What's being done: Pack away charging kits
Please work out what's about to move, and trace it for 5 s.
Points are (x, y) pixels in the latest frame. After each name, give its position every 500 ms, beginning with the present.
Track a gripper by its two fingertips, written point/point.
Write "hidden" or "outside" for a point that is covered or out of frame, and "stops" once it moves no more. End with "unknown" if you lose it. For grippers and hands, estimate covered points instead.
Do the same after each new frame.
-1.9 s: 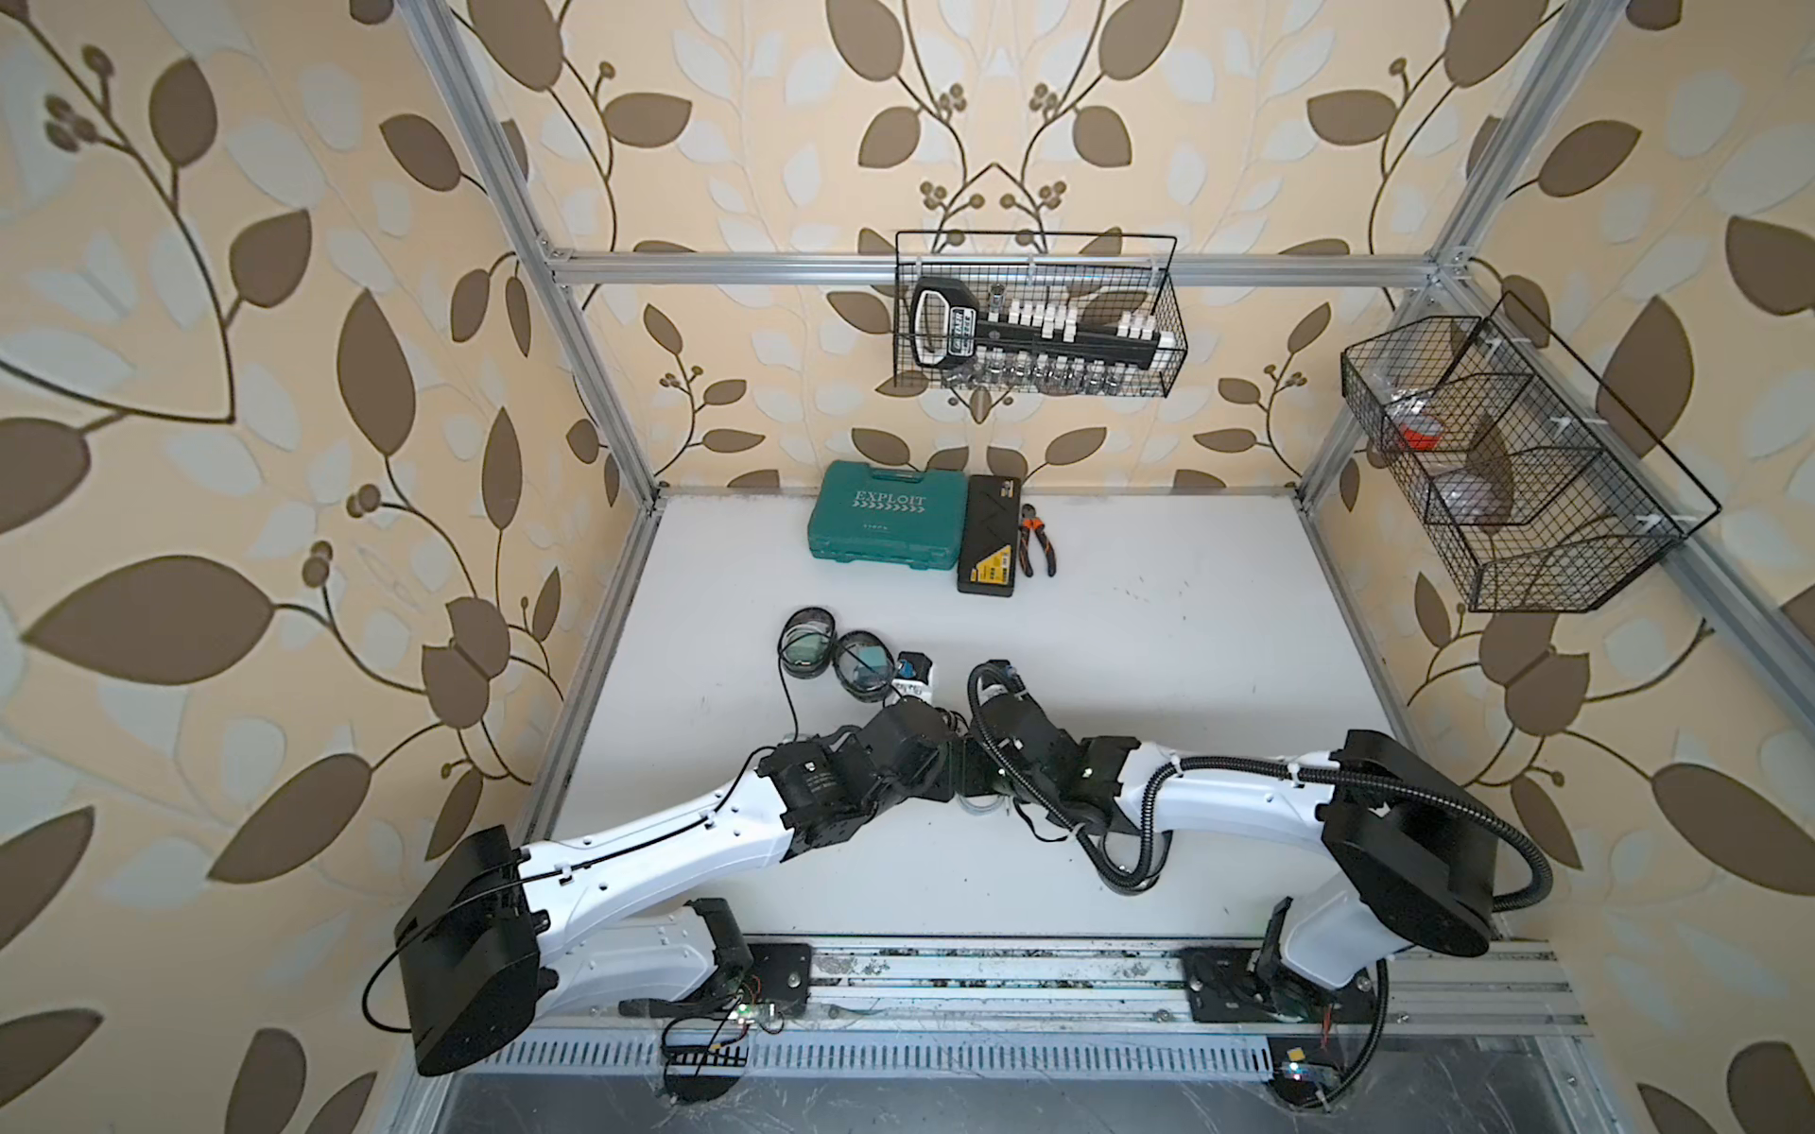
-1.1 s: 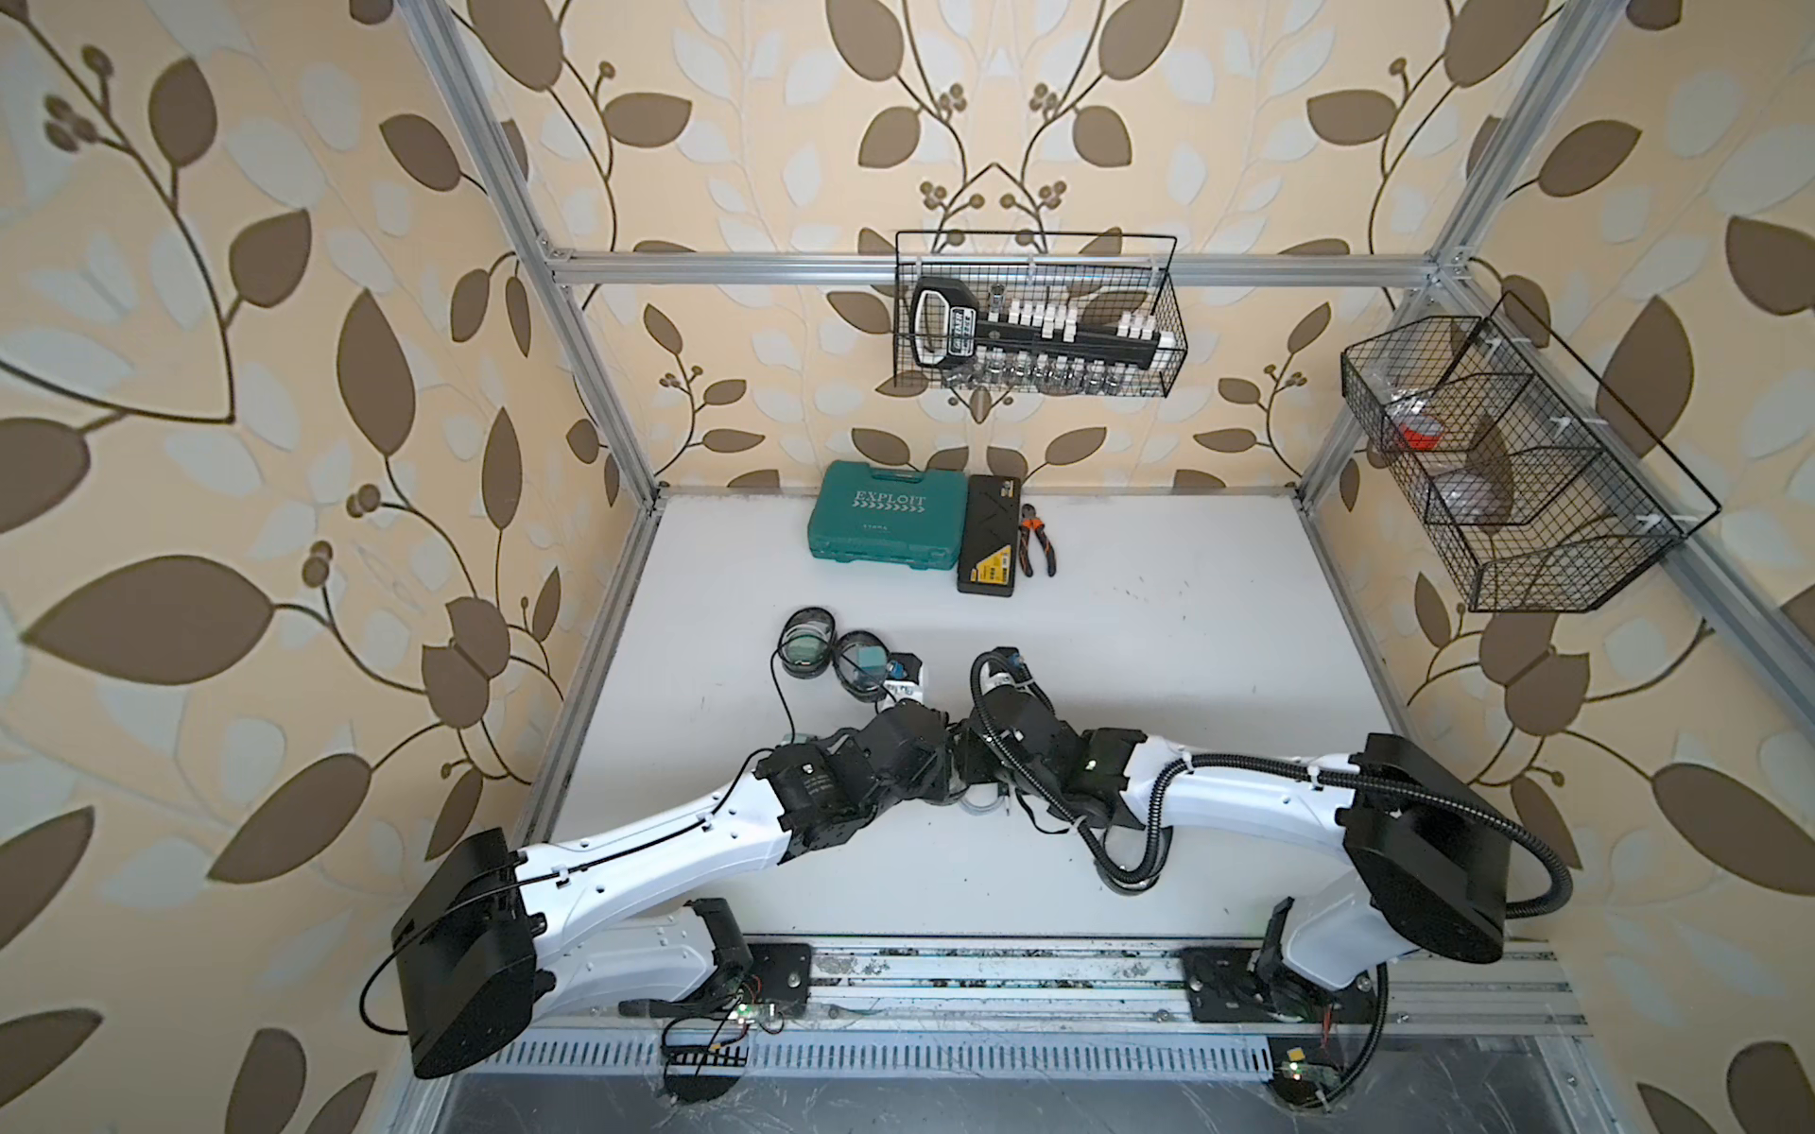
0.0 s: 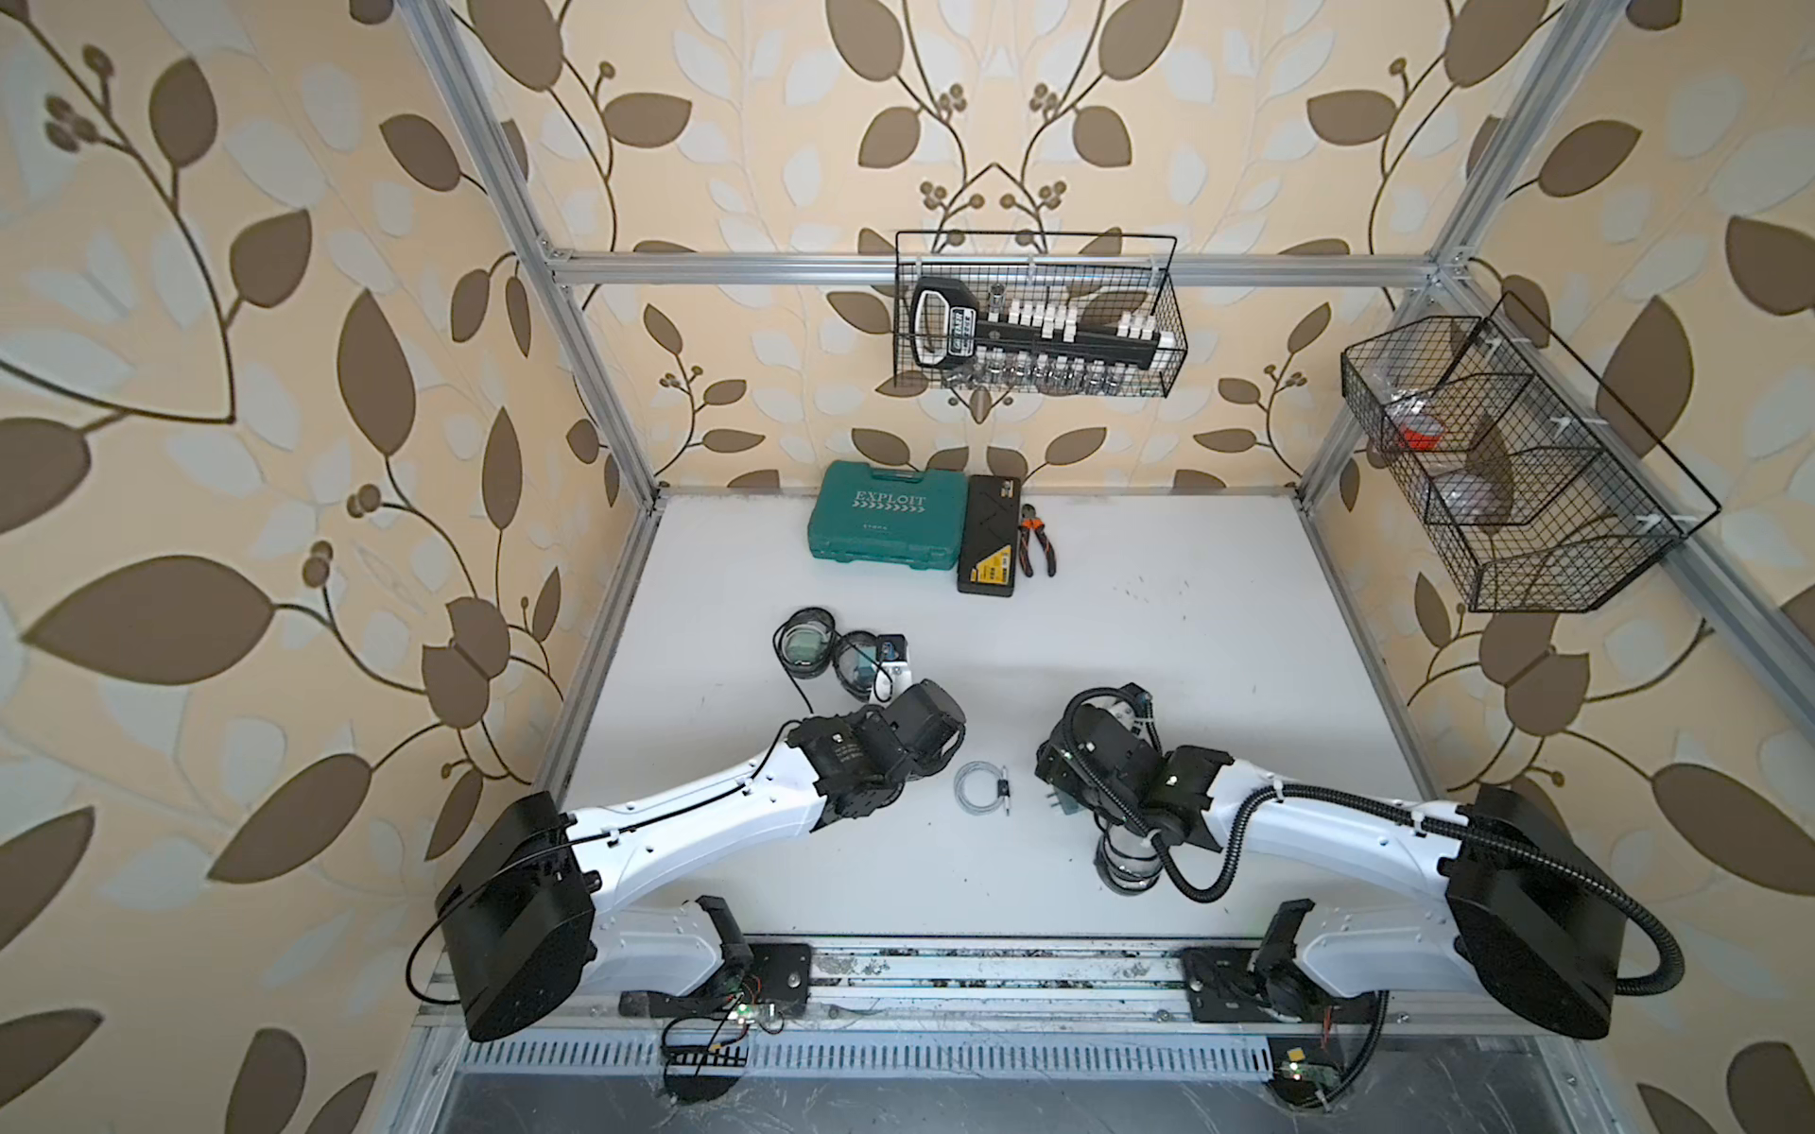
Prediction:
round clear pouch with black zipper rim: (930, 737) (930, 737) (930, 737) (933, 737) (933, 737) (933, 737) (930, 740) (925, 746) (981, 712) (1003, 718) (1009, 717)
robot's left gripper: (906, 719)/(909, 719) (907, 718)/(909, 718) (909, 721)/(912, 721) (911, 720)/(914, 720) (912, 720)/(914, 720) (912, 720)/(915, 720) (914, 722)/(916, 722) (918, 719)/(921, 719) (974, 686)/(977, 686) (1006, 691)/(1008, 691) (1008, 694)/(1010, 694)
robot's right gripper: (1043, 754)/(1086, 781) (1056, 765)/(1105, 798) (1051, 783)/(1103, 814) (1009, 764)/(1048, 781) (1003, 787)/(1042, 791) (1012, 781)/(1052, 785) (1015, 771)/(1052, 775) (1020, 774)/(1045, 777) (1024, 708)/(1047, 713) (1023, 684)/(1044, 689) (1013, 703)/(1034, 707)

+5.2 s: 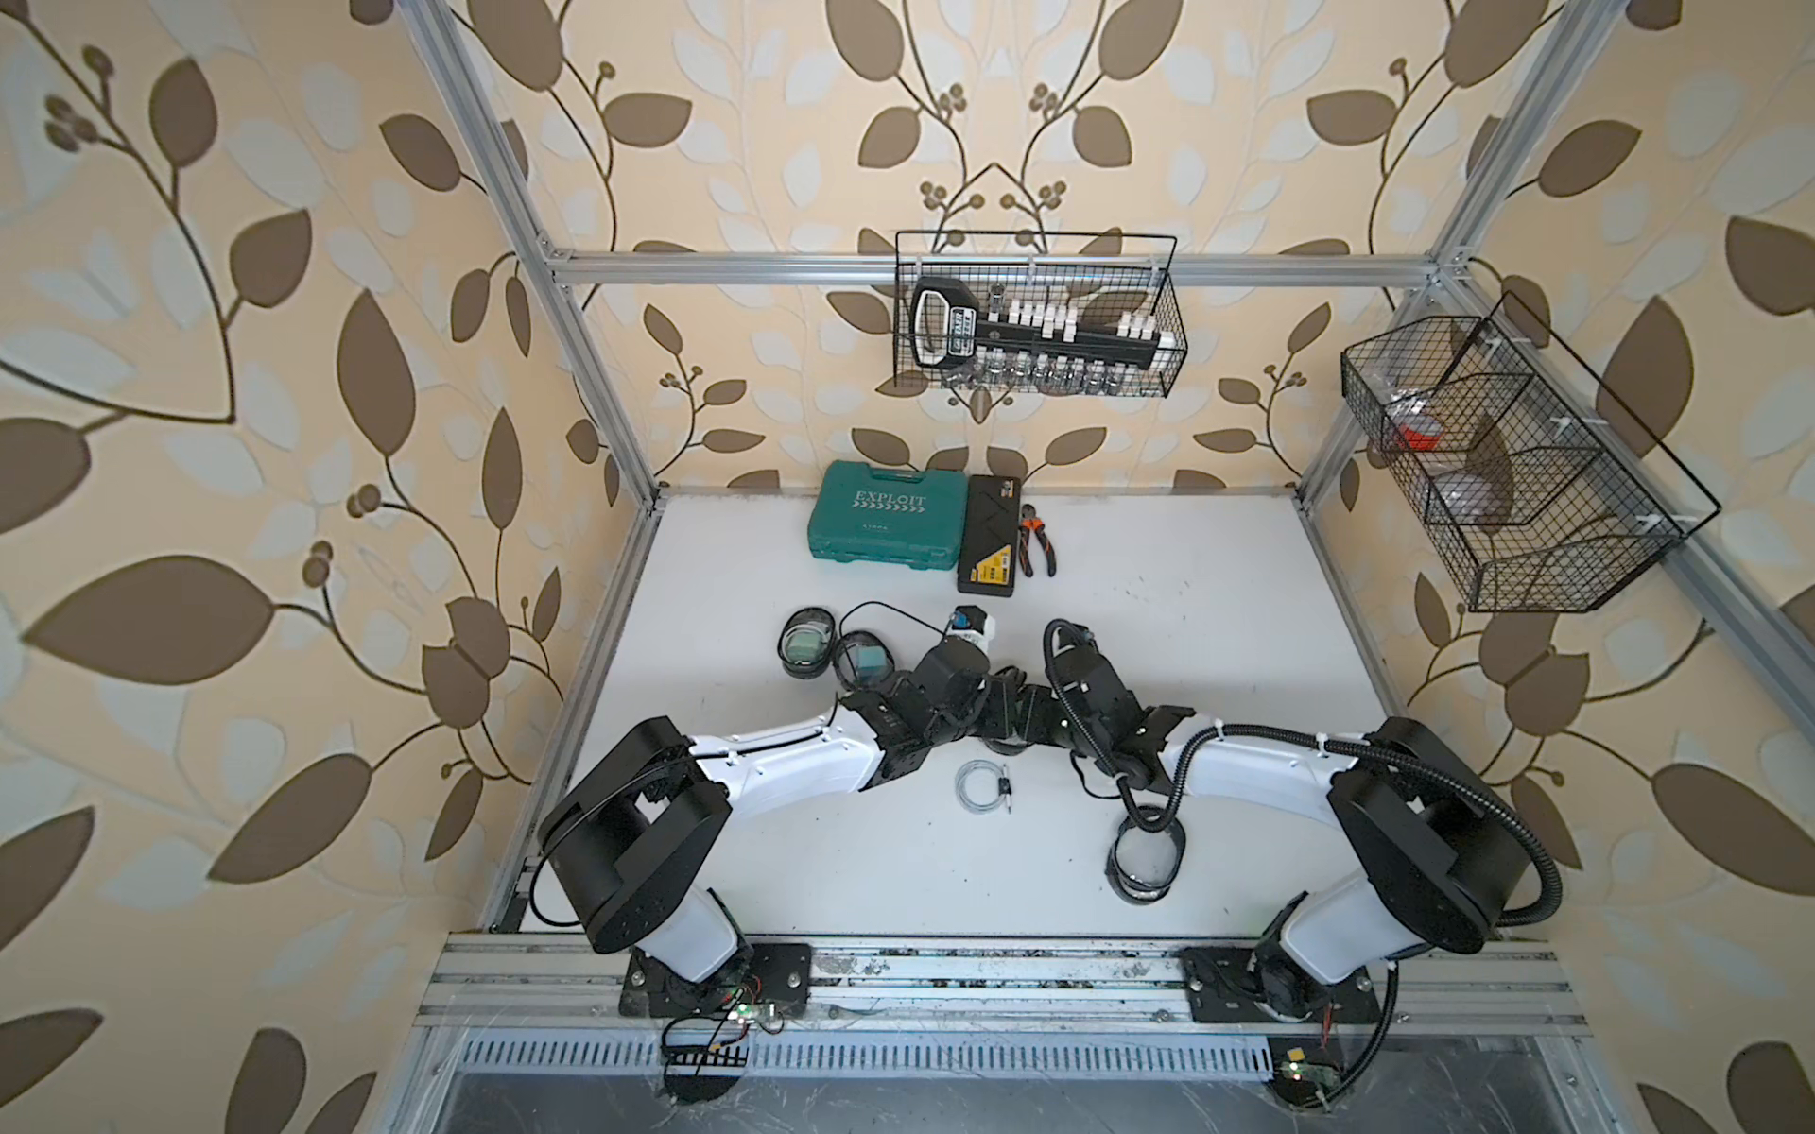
robot's left gripper: (1013, 693)/(1015, 694) (1019, 689)/(1020, 689) (1013, 691)/(1015, 691) (956, 689)/(1019, 686) (910, 693)/(976, 683) (931, 704)/(985, 688) (969, 712)/(1016, 695) (981, 711)/(1025, 693) (996, 708)/(1033, 692) (1004, 711)/(1035, 696) (1018, 707)/(1046, 693)
robot's right gripper: (1011, 704)/(1032, 709) (1011, 698)/(1032, 703) (1010, 698)/(1039, 705) (1038, 679)/(1072, 691) (1028, 698)/(1042, 701) (1047, 707)/(1047, 707) stops

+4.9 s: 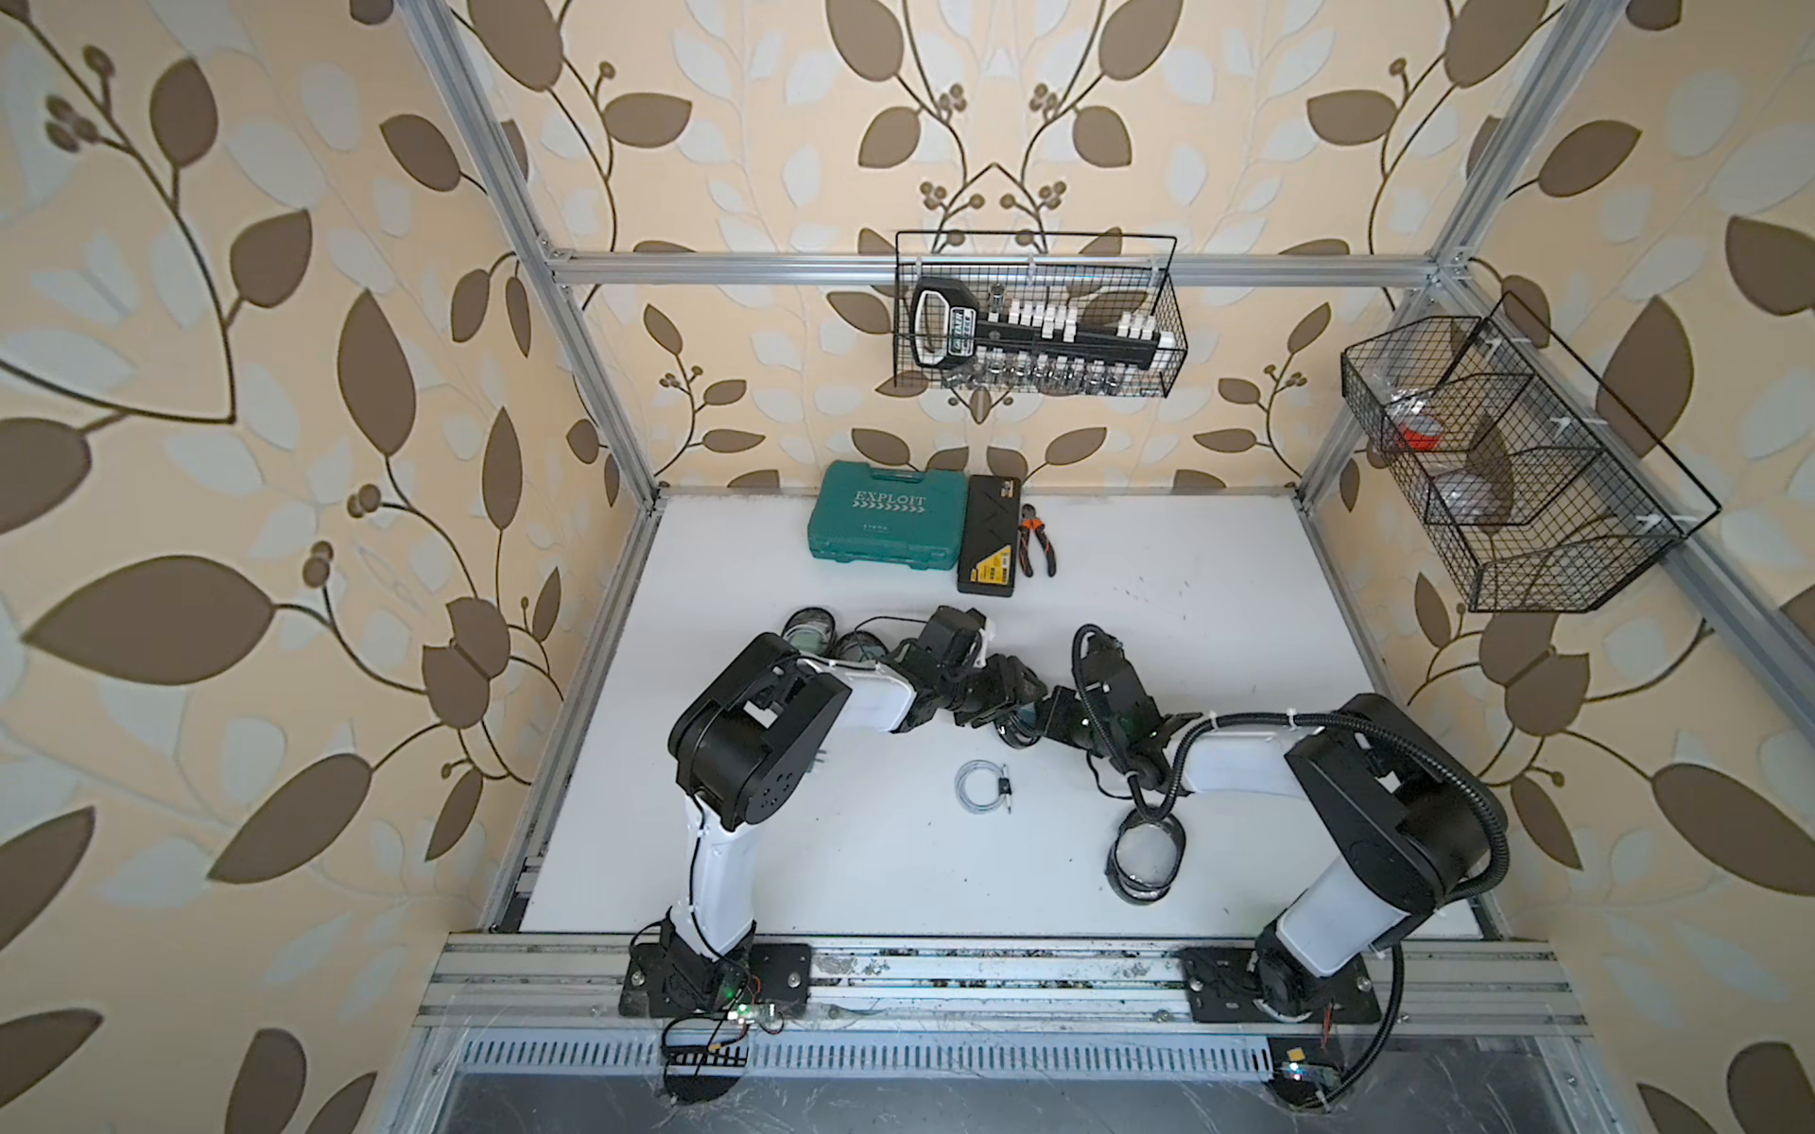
round clear pouch with black zipper rim: (1018, 706) (1008, 693) (998, 680) (983, 664) (960, 645) (937, 626) (926, 618) (923, 617) stops
teal charger plug: (1024, 717) (1011, 700) (998, 682) (979, 665) (953, 649) (927, 633) (915, 621) (912, 617) (909, 617) stops
robot's left gripper: (1018, 706)/(1046, 692) (1021, 712)/(1037, 705) (1018, 713)/(1033, 707) (972, 597)/(987, 598) (940, 583)/(952, 602) (936, 598)/(947, 624) (932, 597)/(945, 621) (931, 596)/(944, 620) (916, 600)/(930, 622) stops
robot's right gripper: (1042, 710)/(1042, 710) (1043, 711)/(1043, 711) (1037, 696)/(1067, 705) (1041, 648)/(1082, 646) (952, 731)/(980, 699) (901, 695)/(918, 678) (889, 681)/(907, 666) (896, 667)/(901, 664) (915, 669)/(916, 669) (954, 670)/(955, 670) (955, 673)/(977, 652)

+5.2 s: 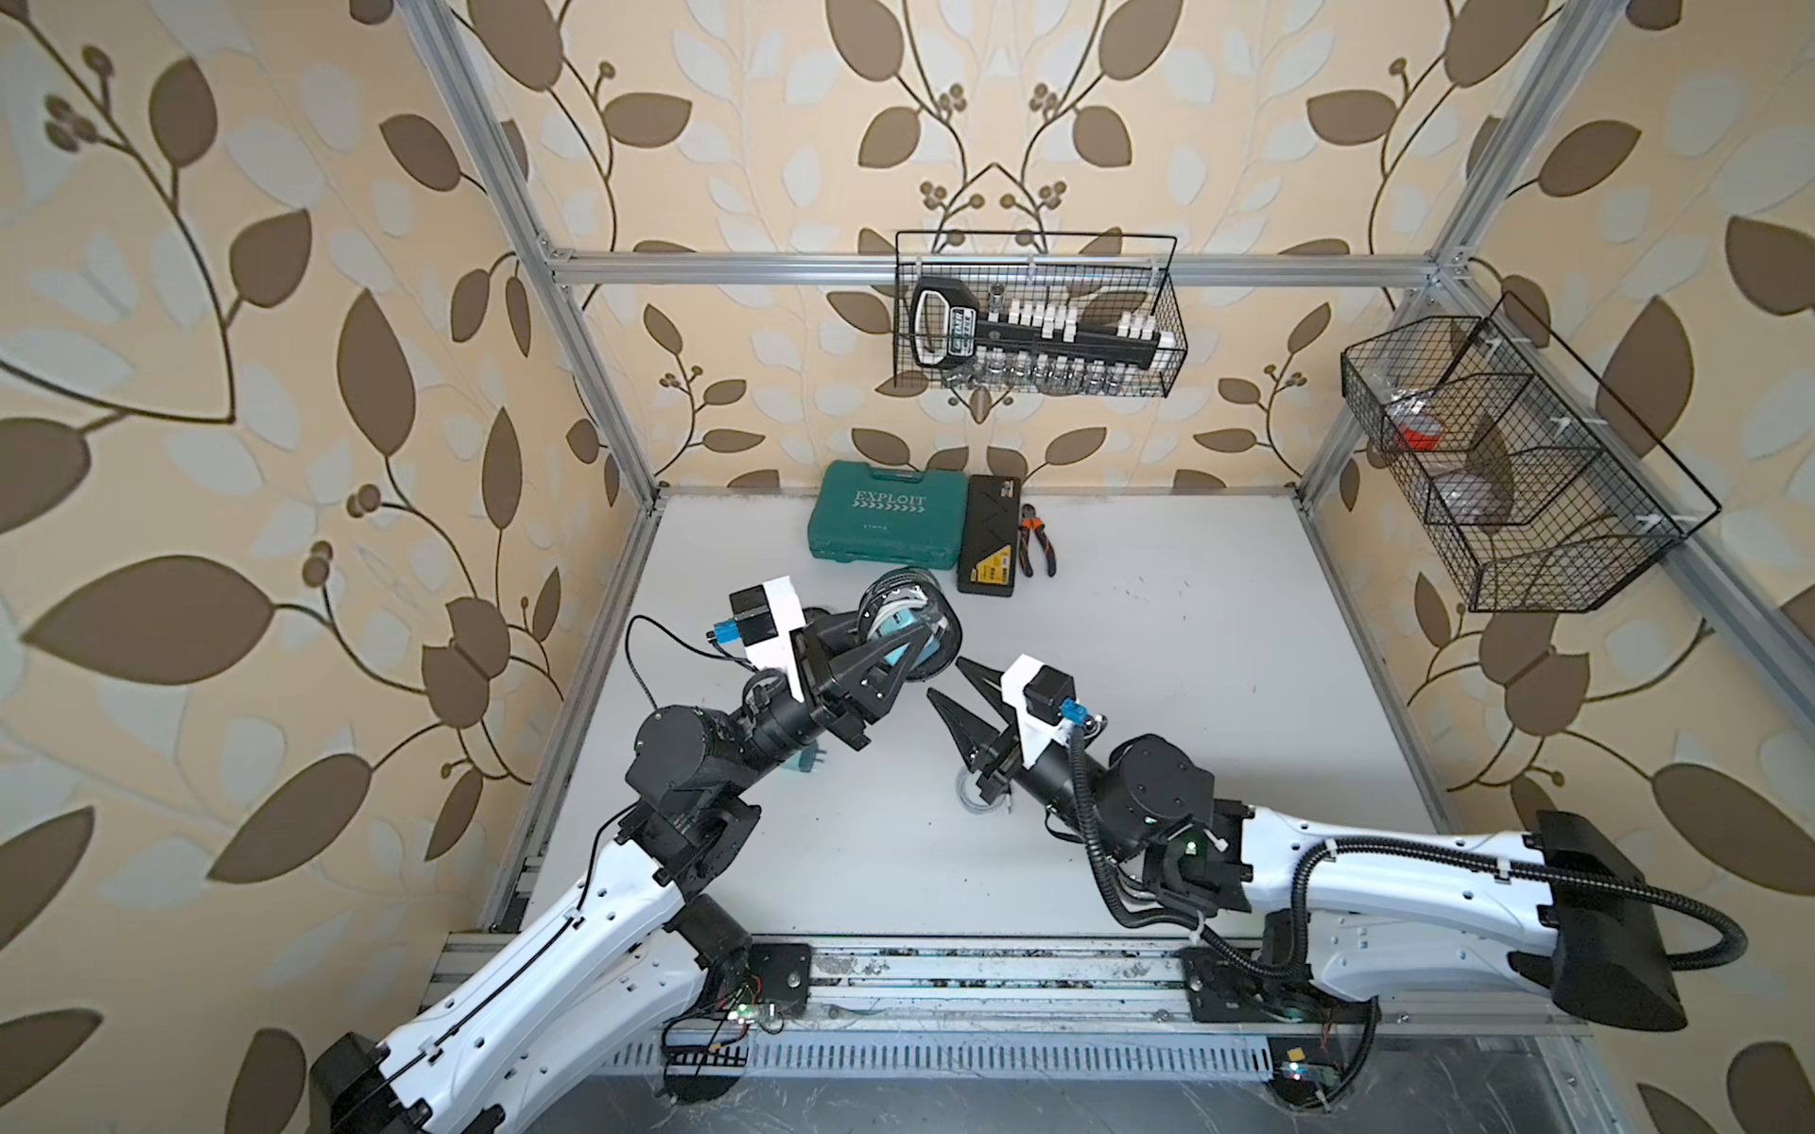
round clear pouch with black zipper rim: (910, 624) (907, 627) (902, 627) (896, 620) (890, 615) (886, 619) (883, 624) (876, 624) (814, 615) (771, 610) (761, 619)
teal charger plug: (899, 629) (896, 635) (890, 635) (886, 627) (881, 621) (879, 626) (877, 631) (868, 632) (817, 628) (781, 619) (770, 628)
robot's left gripper: (912, 604)/(923, 624) (910, 607)/(922, 629) (903, 608)/(915, 631) (894, 598)/(907, 618) (891, 594)/(904, 614) (886, 598)/(900, 616) (883, 604)/(897, 621) (872, 600)/(886, 616) (823, 594)/(834, 612) (786, 581)/(798, 609) (794, 586)/(801, 601)
robot's right gripper: (930, 692)/(953, 667) (895, 694)/(916, 668) (894, 673)/(899, 668) (890, 679)/(901, 667) (887, 662)/(893, 657) (892, 660)/(893, 660) (899, 667)/(900, 667) (901, 665)/(902, 665) (868, 654)/(868, 654) (832, 635)/(832, 634) (831, 627)/(831, 626)

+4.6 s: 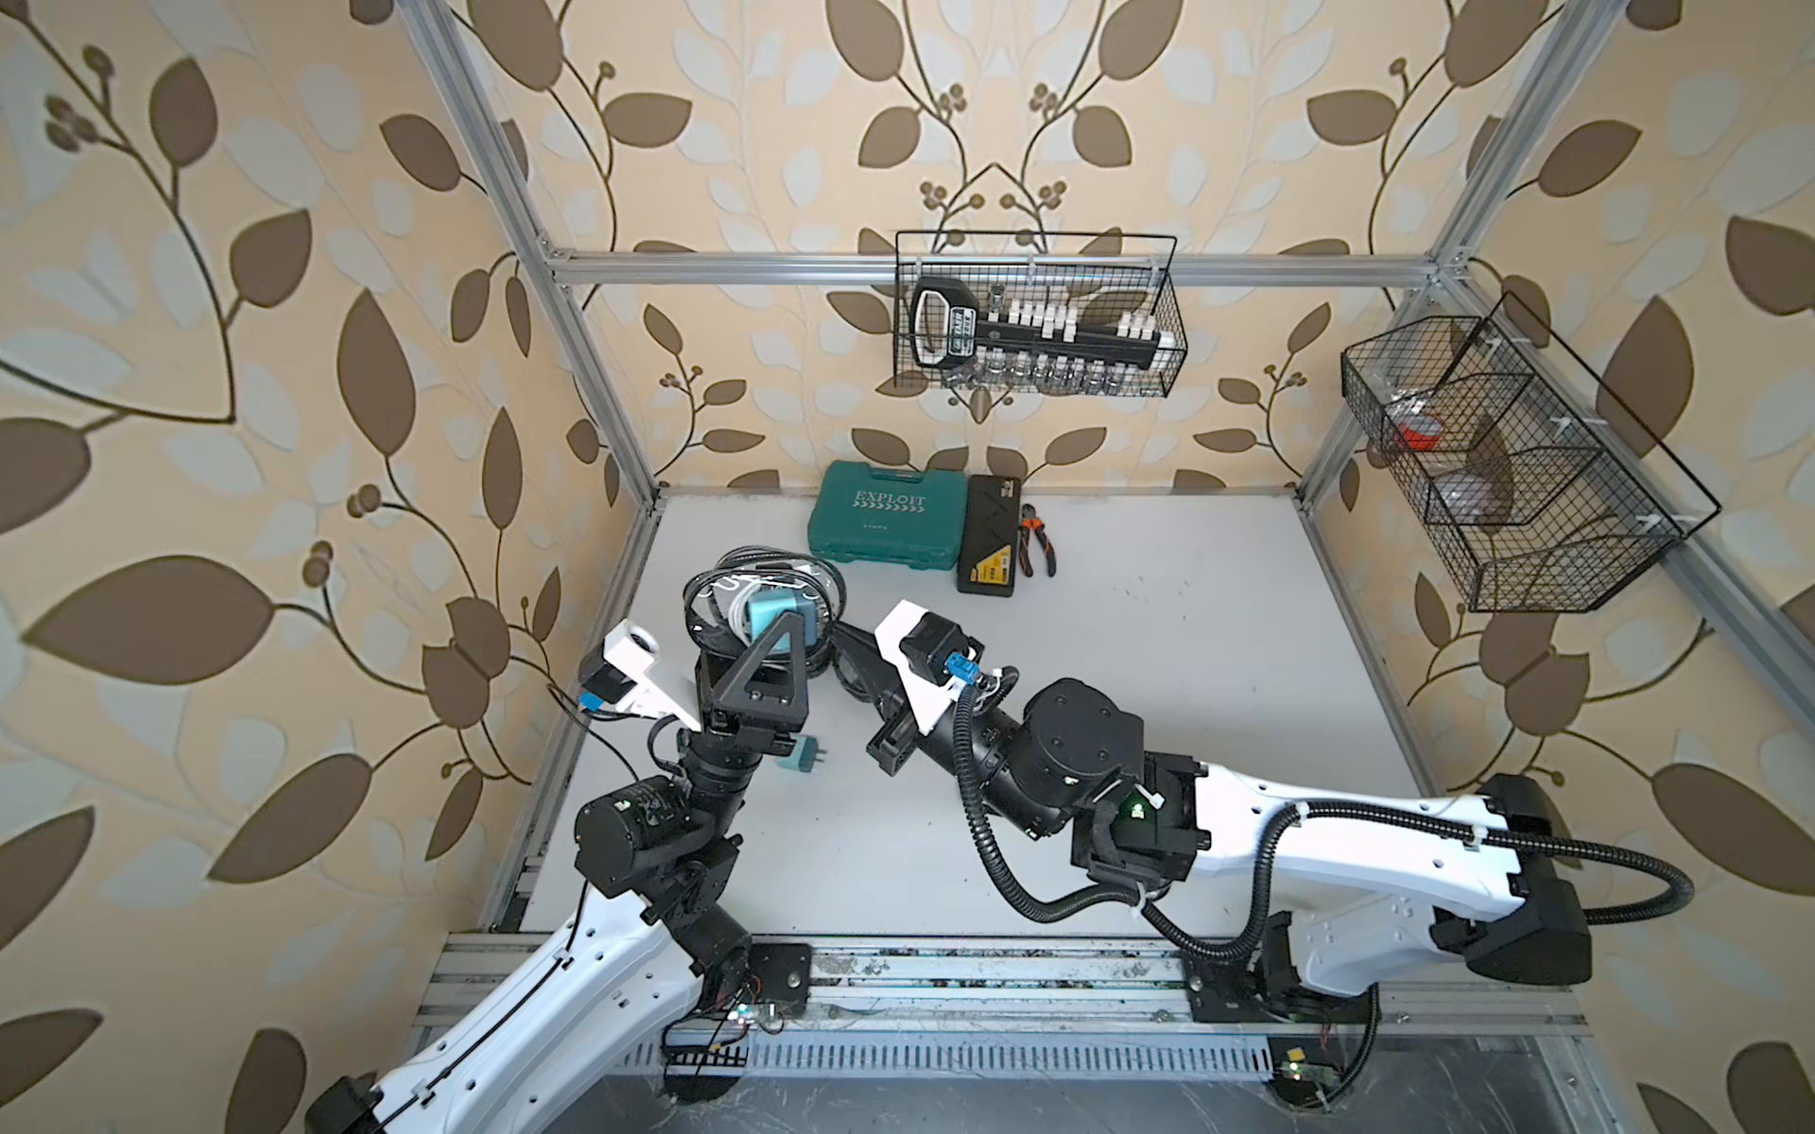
round clear pouch with black zipper rim: (766, 610) (760, 621) (784, 621) (804, 616) (819, 610) (928, 623) (1018, 692) (1035, 707) stops
teal charger plug: (777, 618) (768, 629) (792, 635) (813, 627) (825, 621) (928, 637) (1018, 704) (1035, 718) stops
robot's left gripper: (786, 580)/(799, 610) (794, 587)/(800, 602) (813, 593)/(820, 607) (833, 592)/(841, 604) (850, 588)/(858, 602) (951, 611)/(961, 621) (1030, 710)/(1042, 709) (1044, 728)/(1064, 725) (1037, 719)/(1077, 716) (1010, 709)/(1057, 703) (1008, 707)/(1050, 702)
robot's right gripper: (831, 632)/(832, 632) (832, 627)/(833, 627) (863, 637)/(863, 637) (879, 627)/(880, 626) (890, 633)/(890, 632) (1072, 586)/(1128, 568) (1090, 642)/(1143, 652) (1081, 669)/(1129, 682) (1080, 680)/(1116, 692) (1070, 692)/(1102, 703) (1058, 705)/(1078, 711)

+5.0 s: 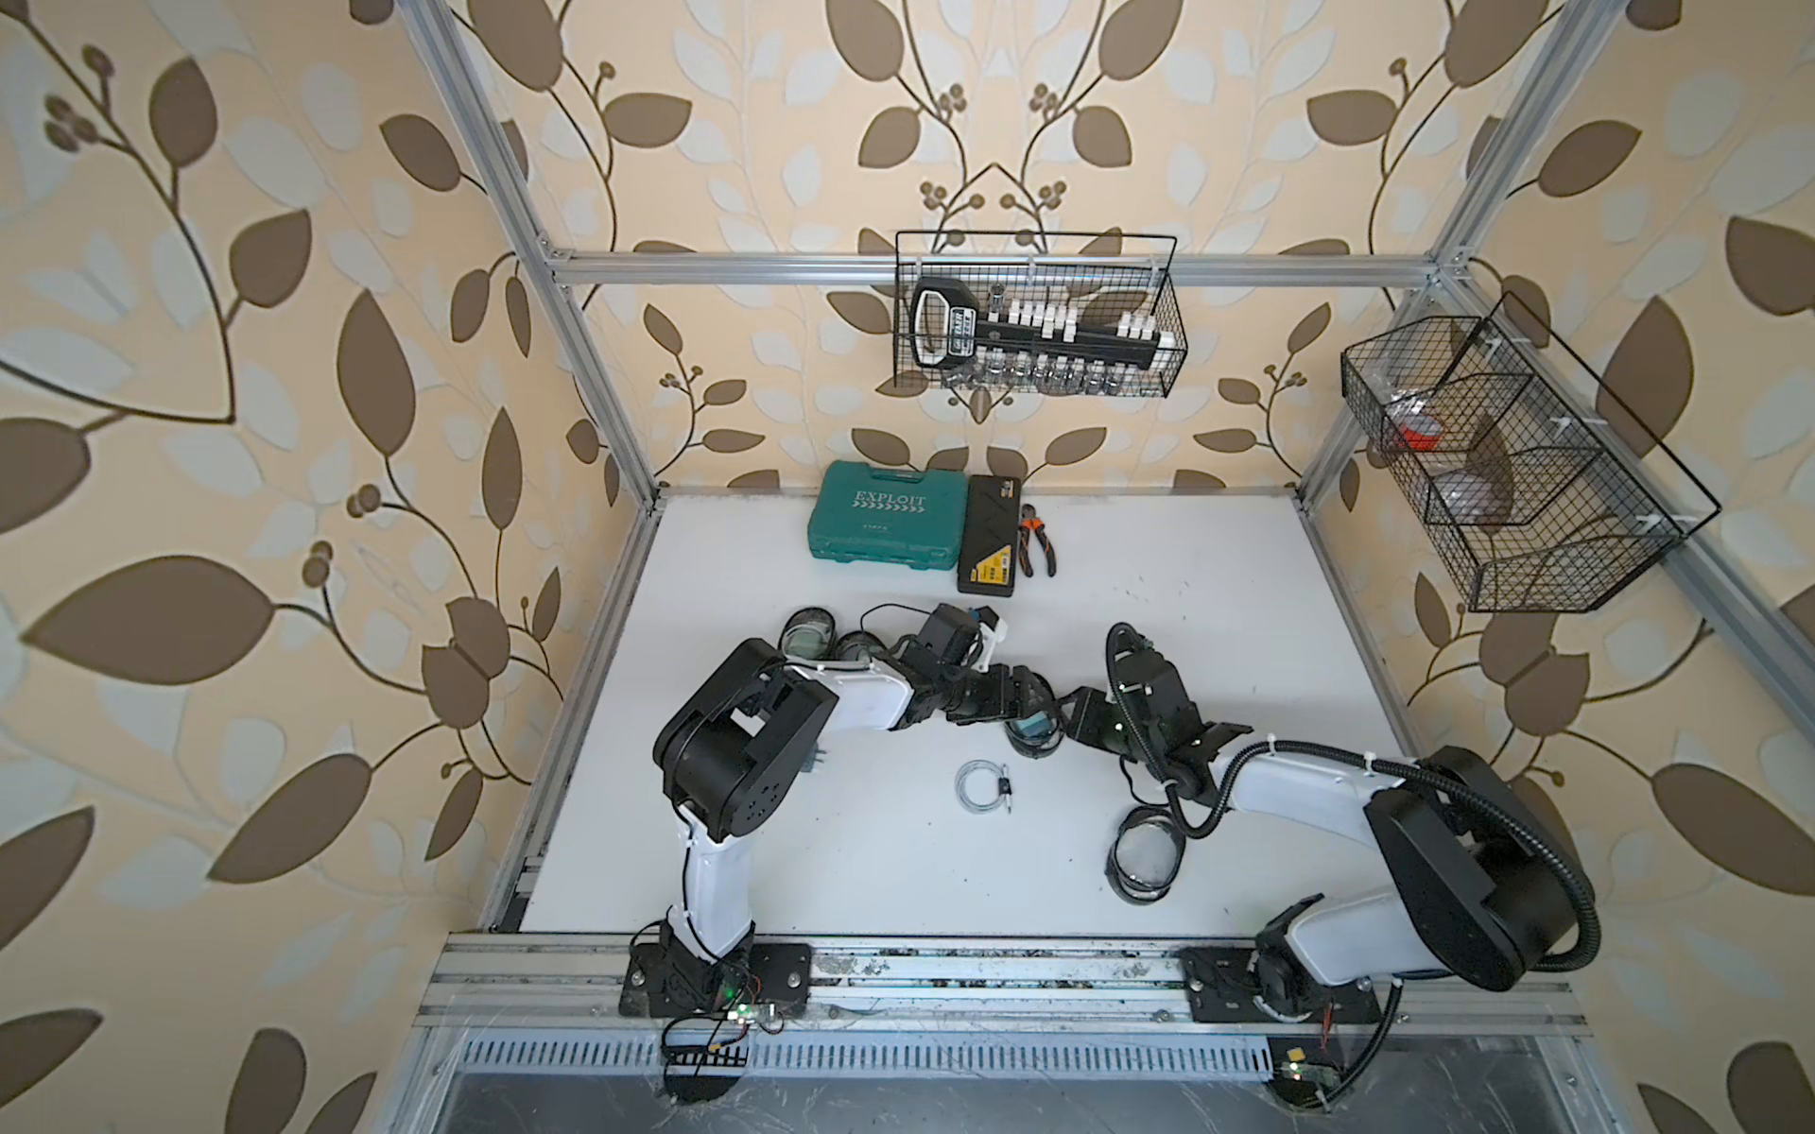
robot's left gripper: (1008, 707)/(1050, 702) (1004, 705)/(1043, 699) (1004, 705)/(1043, 698) (1004, 706)/(1042, 698) (1011, 712)/(1046, 705) (1027, 719)/(1060, 714) (1026, 717)/(1065, 711) (1030, 717)/(1067, 708) (1036, 720)/(1076, 709) (1054, 722)/(1084, 714) (1063, 725)/(1077, 720)

